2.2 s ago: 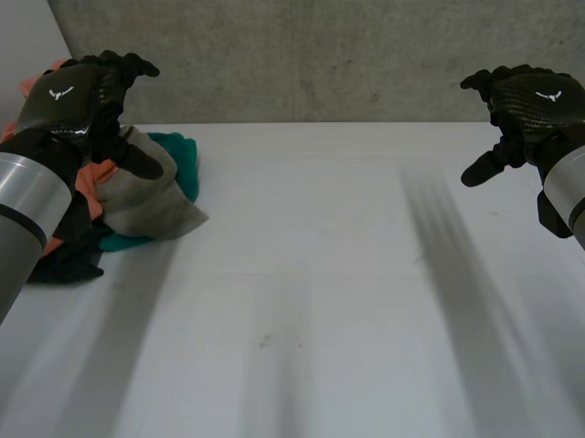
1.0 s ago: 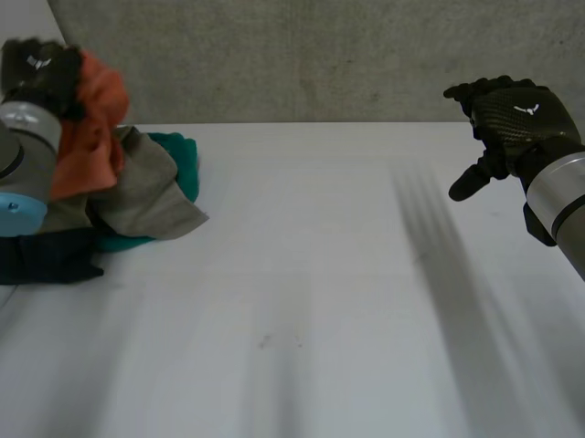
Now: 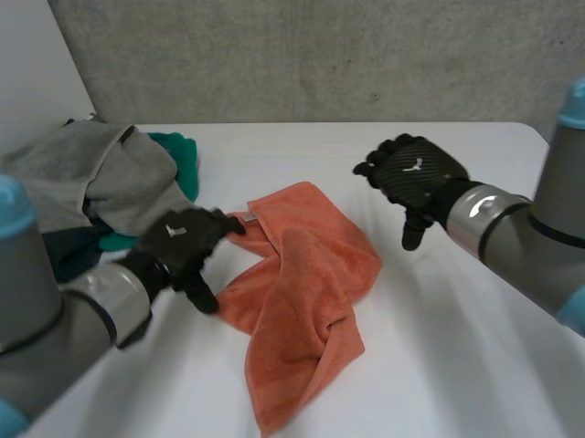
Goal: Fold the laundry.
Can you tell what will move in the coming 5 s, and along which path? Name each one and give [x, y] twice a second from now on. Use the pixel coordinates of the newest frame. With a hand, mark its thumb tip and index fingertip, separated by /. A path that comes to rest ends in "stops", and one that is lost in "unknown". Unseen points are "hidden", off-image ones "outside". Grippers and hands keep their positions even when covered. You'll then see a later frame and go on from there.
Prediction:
orange towel: [302, 292] [297, 266] [294, 253] [292, 265] [274, 236] [269, 202] [290, 149] [311, 96] [316, 198] [320, 213] [336, 219]
left robot hand: [213, 308]/[243, 230] [228, 262]/[243, 208] [236, 223]/[242, 188] [211, 198]/[228, 156] [185, 155]/[204, 111] [171, 134]/[187, 90] [168, 111]/[182, 69] [165, 89]/[176, 47] [184, 231]/[200, 193] [183, 246]/[201, 207] [192, 272]/[211, 231]
right robot hand: [409, 245]/[356, 171] [395, 235]/[353, 183] [382, 253]/[343, 209] [376, 303]/[318, 231] [379, 237]/[333, 191] [398, 185]/[374, 160] [433, 139]/[413, 107] [468, 93]/[452, 55] [453, 241]/[426, 196] [432, 272]/[422, 235] [507, 247]/[497, 222]

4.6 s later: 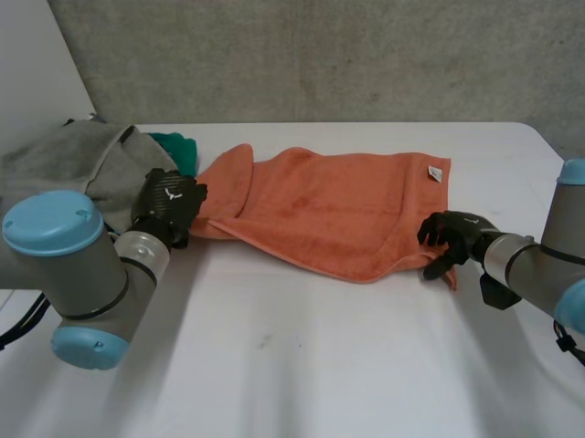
orange towel: [320, 214] [340, 221] [342, 224] [346, 237] [359, 246] [358, 124] [356, 205] [368, 282] [363, 194] [358, 79] [364, 171]
left robot hand: [183, 245]/[200, 206] [194, 279]/[214, 237] [185, 278]/[203, 243] [173, 280]/[191, 250] [156, 246]/[178, 208] [169, 84]/[182, 47] [170, 247]/[194, 211] [172, 311]/[200, 273] [183, 183]/[197, 147] [153, 90]/[163, 49] [174, 173]/[188, 137]
right robot hand: [427, 275]/[421, 240] [527, 240]/[516, 217] [524, 249]/[513, 228] [532, 264]/[517, 243] [574, 238]/[551, 212] [569, 59]/[564, 34] [544, 227]/[526, 201] [560, 280]/[538, 257] [547, 175]/[530, 144] [570, 93]/[556, 55] [557, 171]/[536, 135]

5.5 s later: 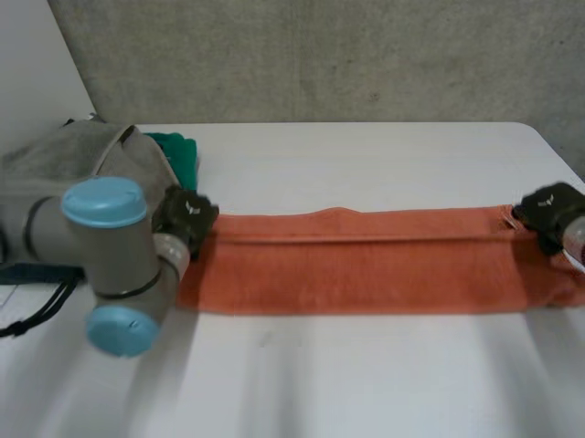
orange towel: [370, 263] [363, 251] [356, 242] [406, 249] [390, 254] [359, 255] [361, 255] [337, 255] [327, 255] [319, 255] [325, 246]
left robot hand: [196, 255]/[213, 224] [204, 244]/[225, 194] [209, 244]/[233, 176] [204, 263]/[229, 187] [201, 260]/[226, 178] [219, 244]/[246, 161] [291, 253]/[326, 178] [240, 238]/[268, 153] [280, 248]/[305, 169] [288, 279]/[308, 210] [266, 290]/[287, 219]
right robot hand: [545, 248]/[516, 216] [551, 246]/[526, 193] [552, 257]/[530, 194] outside [320, 249]/[292, 224] [356, 247]/[301, 186] [475, 284]/[456, 255] [369, 258]/[332, 196] [363, 259]/[336, 187] [373, 276]/[356, 210] [374, 266]/[358, 210]

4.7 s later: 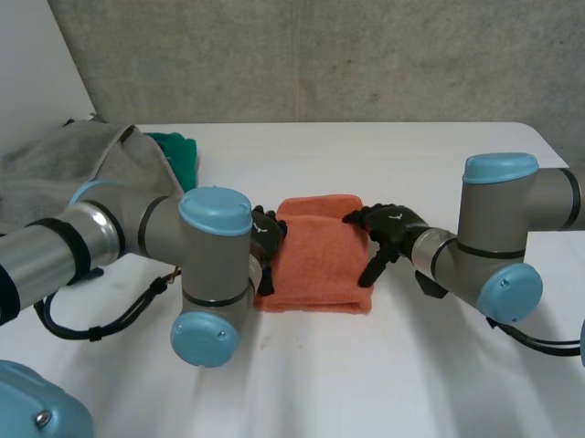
orange towel: [314, 255] [333, 240] [352, 224] [383, 209] [461, 197] [508, 190] [509, 190] [516, 191] [522, 191] stops
left robot hand: [266, 292]/[283, 225] [266, 289]/[290, 215] [267, 285]/[297, 204] [274, 282]/[311, 193] [307, 280]/[354, 183] [325, 283]/[377, 181] [320, 291]/[372, 191] [316, 293]/[367, 195] [312, 296]/[362, 198] [307, 264]/[354, 160] [163, 213]/[196, 131]
right robot hand: [363, 283]/[345, 219] [382, 255]/[367, 205] [401, 227]/[389, 190] [433, 202]/[426, 177] [519, 188]/[521, 166] [566, 186]/[571, 153] [555, 200]/[558, 142] [553, 199]/[558, 157] [551, 198]/[558, 172] outside [418, 255]/[369, 179]

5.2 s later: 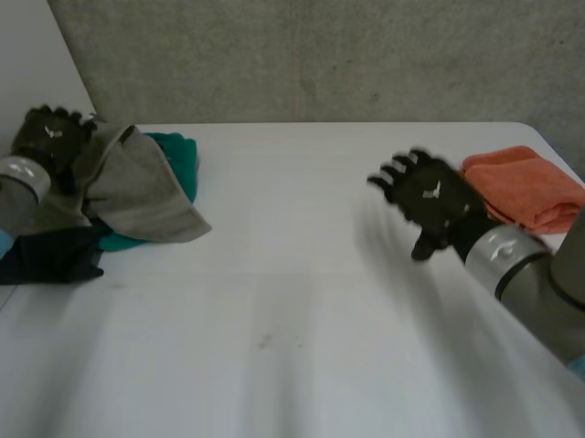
grey towel: [96, 183] [183, 225] [270, 267] [322, 286] [323, 270] [324, 254] [265, 237] [262, 233] [276, 223] [299, 218] [337, 211]
left robot hand: [69, 190]/[93, 124] [143, 227]/[171, 153] [217, 264]/[249, 182] [262, 274]/[296, 192] [265, 243]/[294, 176] [267, 212]/[292, 160] [177, 164]/[194, 123] [196, 167]/[219, 117] [179, 176]/[201, 129] [170, 179]/[187, 140] [209, 153]/[224, 120]
right robot hand: [418, 255]/[369, 179] [432, 260]/[390, 182] [447, 264]/[411, 186] [446, 260]/[418, 189] [424, 244]/[403, 191] [402, 228]/[388, 193] [365, 225]/[335, 190] [396, 239]/[344, 181] [437, 197]/[391, 151] [465, 158]/[431, 124] [437, 164]/[416, 135]

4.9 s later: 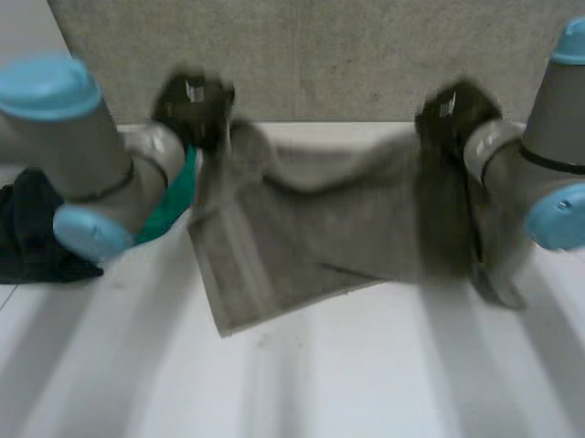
grey towel: [343, 224] [315, 162] [308, 238] [316, 241] [317, 240] [320, 244] [331, 256] [336, 257] [335, 241] [334, 173] [334, 105]
left robot hand: [212, 148]/[227, 115] [196, 172]/[214, 140] [201, 288]/[232, 232] [233, 305]/[251, 250] [225, 302]/[242, 257] [217, 304]/[237, 261] [207, 280]/[226, 241] [195, 274]/[215, 233] [175, 246]/[198, 207] [156, 139]/[177, 103] [160, 32]/[174, 0]
right robot hand: [441, 157]/[420, 128] [423, 192]/[399, 162] [415, 254]/[394, 219] [417, 268]/[401, 232] [431, 268]/[419, 232] [434, 279]/[416, 235] [447, 318]/[403, 252] [450, 263]/[408, 222] [493, 231]/[460, 201] [553, 125]/[523, 93] [530, 23]/[516, 0]

